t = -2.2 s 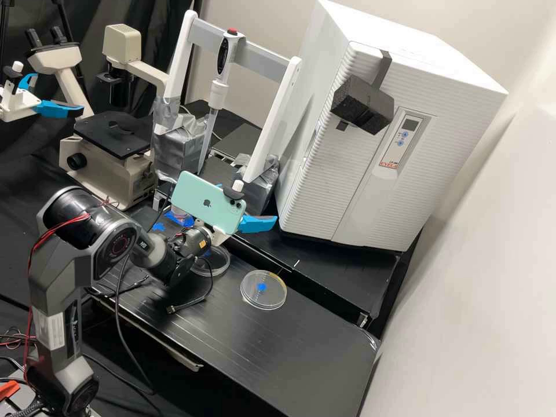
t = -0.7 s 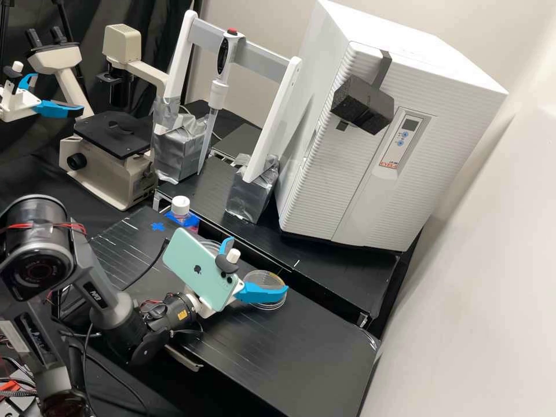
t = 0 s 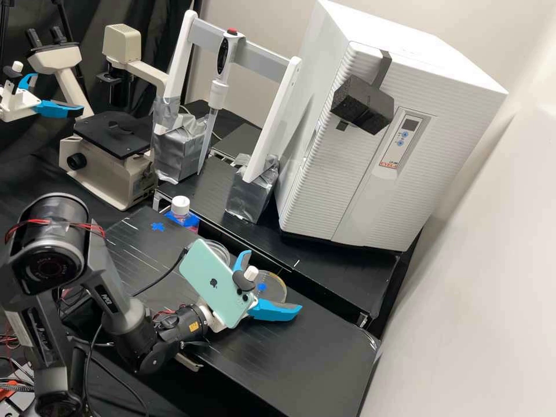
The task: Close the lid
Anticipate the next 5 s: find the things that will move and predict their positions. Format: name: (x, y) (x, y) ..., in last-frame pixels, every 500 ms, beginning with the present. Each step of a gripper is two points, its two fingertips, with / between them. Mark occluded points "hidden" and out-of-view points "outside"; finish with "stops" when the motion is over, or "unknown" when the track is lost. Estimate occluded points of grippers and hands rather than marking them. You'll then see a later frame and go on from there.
robot's right gripper: (300, 318)/(256, 263) (298, 318)/(253, 264) (298, 321)/(254, 269) (286, 308)/(240, 260) (287, 310)/(240, 263) (291, 310)/(243, 265) (294, 312)/(246, 266) (298, 299)/(250, 247) (300, 303)/(254, 250) (292, 316)/(248, 263) (294, 315)/(249, 263)

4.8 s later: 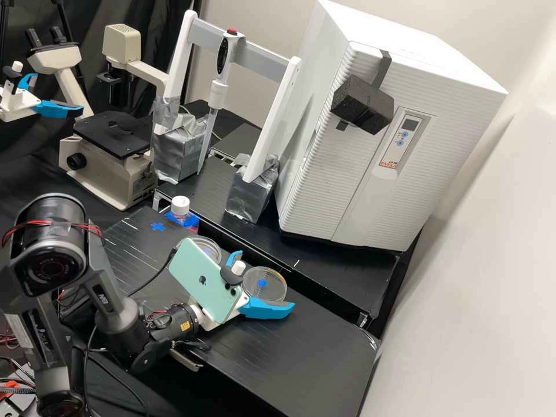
robot's right gripper: (292, 314)/(247, 263) (296, 317)/(252, 266) (299, 320)/(256, 269) (296, 315)/(252, 263) (297, 295)/(249, 244) (296, 302)/(250, 251) (288, 311)/(243, 261) (286, 299)/(255, 266) stops

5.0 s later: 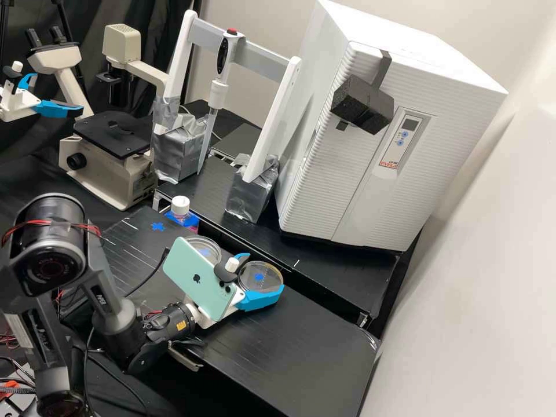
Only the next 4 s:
clear petri dish lid with blue mark: (261, 280) (249, 262) (218, 237) (198, 236) (200, 242) (202, 249) (207, 252) (211, 254) (215, 256)
clear petri dish base: (199, 254) (199, 254) (199, 254) (199, 254) (200, 254) (201, 254) (206, 256) (211, 257) (214, 258)
robot's right gripper: (285, 299)/(253, 266) (282, 288)/(250, 252) (243, 244)/(202, 225) (219, 240)/(176, 230) (223, 260)/(180, 248) (229, 268)/(187, 250) (233, 273)/(192, 252) (252, 288)/(195, 251) (255, 288)/(197, 251)

